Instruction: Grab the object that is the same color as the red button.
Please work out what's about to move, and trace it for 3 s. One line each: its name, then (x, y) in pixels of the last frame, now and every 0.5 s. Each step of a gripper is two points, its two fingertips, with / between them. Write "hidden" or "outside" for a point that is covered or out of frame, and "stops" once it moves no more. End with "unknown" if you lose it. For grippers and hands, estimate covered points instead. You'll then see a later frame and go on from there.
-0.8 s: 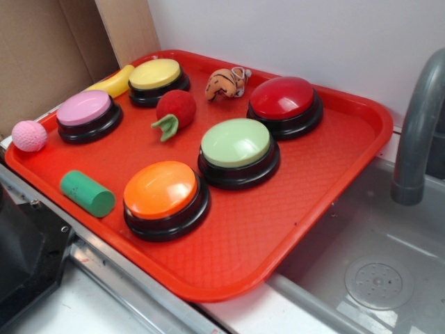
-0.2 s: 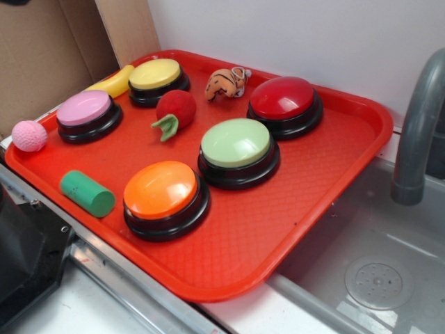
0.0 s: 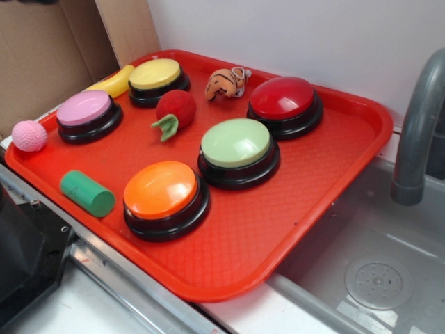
red plush radish with green leaves: (174, 113) (174, 113) (174, 113) (176, 112) (177, 112) (160, 97) (143, 82)
robot's right gripper: (20, 0)/(57, 1) (92, 37)/(141, 34) (129, 81)/(177, 78) (144, 106)/(190, 104) (156, 115)/(195, 113) (155, 113)/(184, 114) (114, 63)/(138, 68)

